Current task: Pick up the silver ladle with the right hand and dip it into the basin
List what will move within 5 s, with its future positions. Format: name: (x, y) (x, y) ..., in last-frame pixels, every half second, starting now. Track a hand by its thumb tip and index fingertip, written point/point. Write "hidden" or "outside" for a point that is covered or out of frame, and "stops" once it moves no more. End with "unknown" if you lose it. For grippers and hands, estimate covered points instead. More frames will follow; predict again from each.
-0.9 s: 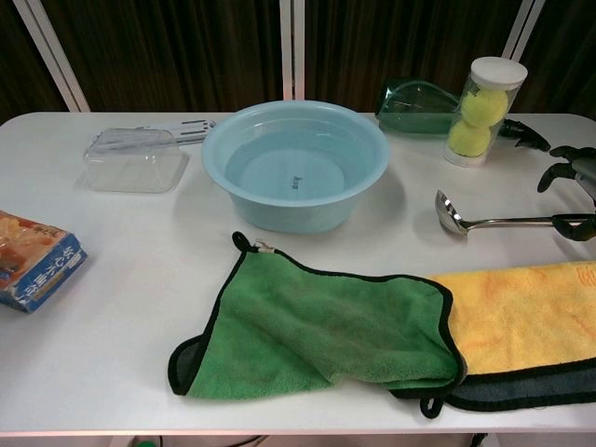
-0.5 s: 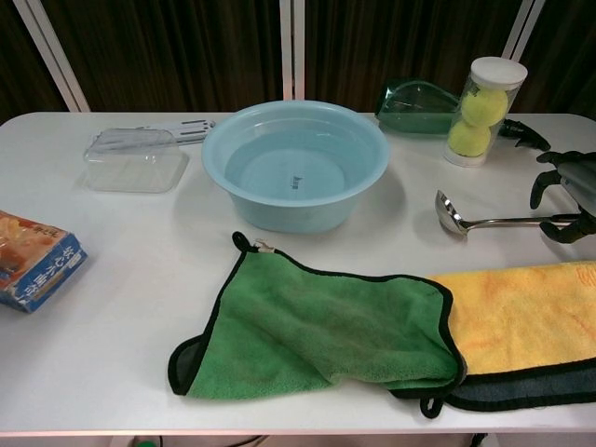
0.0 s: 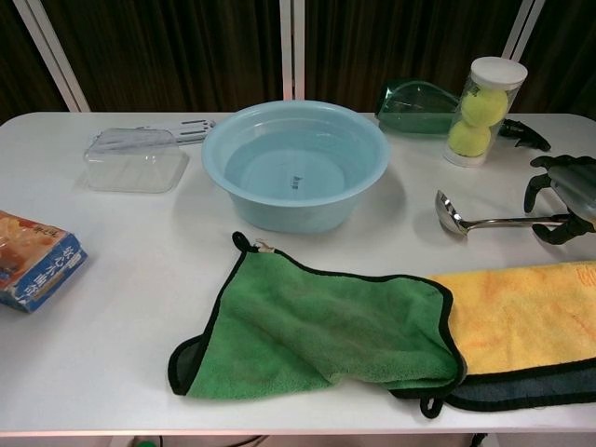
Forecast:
silver ladle: (503, 219) (503, 219) (502, 218) (501, 215) (493, 207) (485, 191) (484, 168) (453, 125) (367, 74) (338, 118) (313, 147)
five-fingered robot hand: (535, 226)/(528, 210) (535, 229)/(530, 216) (533, 228)/(532, 217) (533, 225)/(535, 216) (532, 216)/(535, 207) (527, 199)/(530, 190) (531, 181)/(534, 172) (506, 141)/(508, 131) (429, 83)/(426, 72) (387, 108)/(383, 95) (356, 127)/(353, 113)

